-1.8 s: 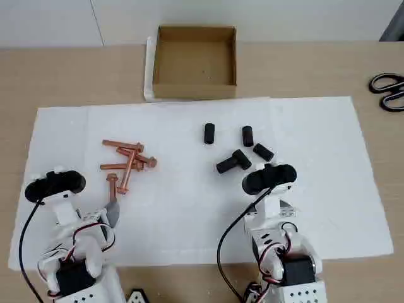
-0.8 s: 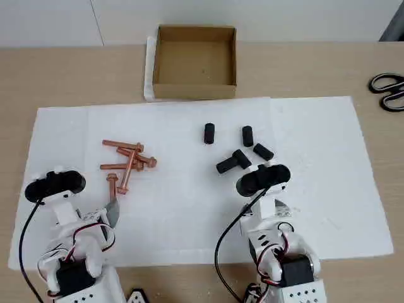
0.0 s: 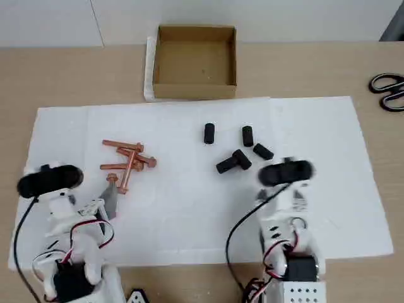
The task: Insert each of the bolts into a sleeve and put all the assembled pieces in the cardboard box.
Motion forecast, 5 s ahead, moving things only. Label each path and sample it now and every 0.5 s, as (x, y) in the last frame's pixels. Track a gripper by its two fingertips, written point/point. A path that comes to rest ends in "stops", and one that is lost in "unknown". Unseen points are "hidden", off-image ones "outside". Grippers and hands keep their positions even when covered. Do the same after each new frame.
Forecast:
black sleeve: (263, 152) (263, 152) (263, 152) (263, 152) (263, 152) (263, 152) (264, 152) (269, 152) (276, 148) (280, 148) (280, 150)
left gripper: (76, 197)/(114, 182) (53, 182)/(93, 166) (35, 169)/(78, 154) (36, 171)/(79, 157) (37, 173)/(80, 159) (37, 173)/(80, 159) (38, 174)/(81, 161) (39, 175)/(82, 163) (40, 175)/(83, 164) (71, 172)/(109, 167) (79, 180)/(112, 176)
right gripper: (263, 193)/(295, 191) (289, 184)/(326, 180) (302, 168)/(340, 162) (280, 155)/(310, 147) (261, 150)/(287, 142) (251, 150)/(275, 140) (255, 154)/(275, 143) (262, 155)/(276, 145) (270, 150)/(283, 143) (273, 149)/(287, 143) (272, 150)/(286, 144)

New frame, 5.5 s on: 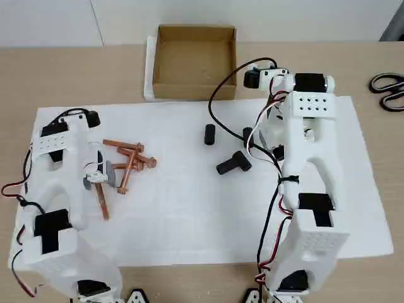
black sleeve: (280, 151) (280, 151) (280, 151) (282, 143) (268, 141) hidden hidden hidden (203, 185) (200, 188) (199, 189)
copper bolt: (101, 198) (101, 197) (97, 193) (83, 184) (89, 159) (99, 136) (126, 132) (166, 138) (182, 153) (185, 157) (187, 158)
left gripper: (88, 188)/(114, 186) (91, 188)/(111, 186) (92, 184)/(103, 184) (78, 174)/(89, 173) (83, 151)/(96, 150) (91, 132)/(106, 129) (118, 128)/(133, 124) (159, 133)/(175, 131) (174, 147)/(190, 146) (178, 151)/(193, 150) (179, 152)/(195, 151)
right gripper: (272, 151)/(286, 145) (272, 151)/(286, 145) (272, 151)/(286, 145) (274, 144)/(289, 138) (259, 146)/(275, 138) (243, 165)/(258, 158) (229, 177)/(243, 170) (210, 182)/(224, 175) (197, 188)/(210, 180) (194, 193)/(206, 183) (192, 195)/(205, 185)

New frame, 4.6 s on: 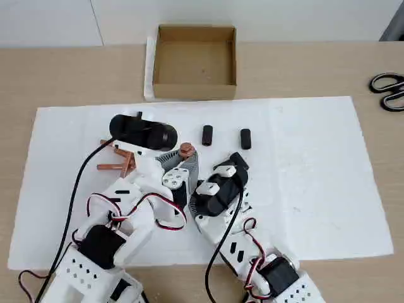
copper bolt: (186, 158) (187, 158) (188, 164) (187, 174) (187, 182) (193, 188) (211, 180) (224, 173) hidden hidden hidden
left gripper: (179, 152)/(194, 151) (179, 152)/(195, 151) (180, 159)/(196, 159) (180, 170)/(195, 171) (179, 179)/(195, 180) (179, 179)/(204, 189) (139, 170)/(174, 168) (103, 166)/(143, 152) (95, 171)/(134, 155) stops
right gripper: (194, 193)/(206, 184) (192, 195)/(205, 186) (192, 195)/(205, 186) (191, 196)/(205, 186) (190, 196)/(204, 186) (192, 195)/(205, 185) (207, 184)/(221, 176) (223, 144)/(237, 138) (225, 88)/(239, 82) (212, 66)/(225, 61) (210, 54)/(226, 49)

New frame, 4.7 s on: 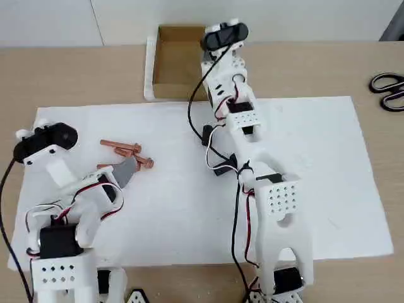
black sleeve: (207, 135) (207, 135) (207, 135) (207, 135) (207, 135) (207, 135) (207, 135) (205, 132) (199, 119) hidden hidden
left gripper: (96, 172)/(134, 157) (96, 172)/(134, 157) (96, 172)/(134, 157) (96, 173)/(135, 157) (97, 174)/(135, 158) (97, 174)/(135, 158) (97, 174)/(135, 158) (97, 174)/(135, 158) (95, 172)/(134, 157) (88, 165)/(131, 153) (97, 153)/(137, 143)
right gripper: (206, 57)/(220, 53) (212, 52)/(231, 46) (219, 46)/(242, 39) (220, 51)/(247, 44) (201, 99)/(227, 95) (194, 124)/(221, 120) (194, 139)/(218, 135) (197, 135)/(212, 132) (196, 112)/(211, 111) (220, 73)/(236, 74) (254, 68)/(271, 70)

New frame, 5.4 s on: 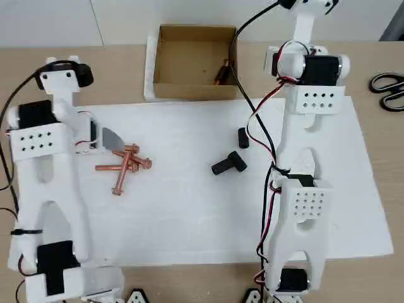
copper bolt: (122, 174) (122, 174) (122, 174) (122, 174) (122, 174) (121, 174) (117, 174) (123, 171) (127, 159) (131, 163) (133, 182)
white paper sheet: (199, 182) (199, 182) (199, 182) (199, 182) (199, 182) (196, 183) (191, 185) stops
left gripper: (85, 150)/(124, 146) (86, 149)/(121, 144) (89, 156)/(122, 153) (93, 164)/(124, 164) (98, 172)/(127, 174) (104, 178)/(129, 180) (106, 180)/(122, 182) (114, 178)/(127, 180) (116, 165)/(127, 170) (118, 163)/(123, 173) (121, 178)/(123, 188)
right gripper: (270, 69)/(285, 73) (267, 79)/(283, 81) (268, 83)/(284, 84) (269, 86)/(285, 87) stops

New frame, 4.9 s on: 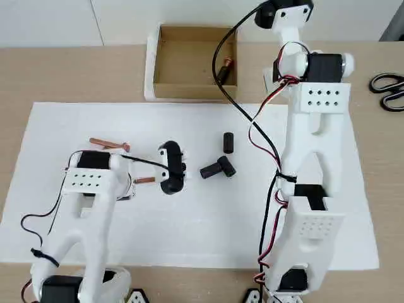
copper bolt: (133, 182) (135, 183) (138, 185) (138, 185) (138, 185) (138, 185) (138, 183) (135, 190) (131, 194) stops
left gripper: (121, 177)/(122, 188) (122, 178)/(123, 190) (119, 173)/(125, 189) (112, 167)/(133, 165) (114, 179)/(134, 165) (114, 188)/(133, 173) (117, 190)/(133, 175) (122, 189)/(131, 179) (119, 190)/(131, 177) (109, 190)/(124, 175) (108, 191)/(122, 176)

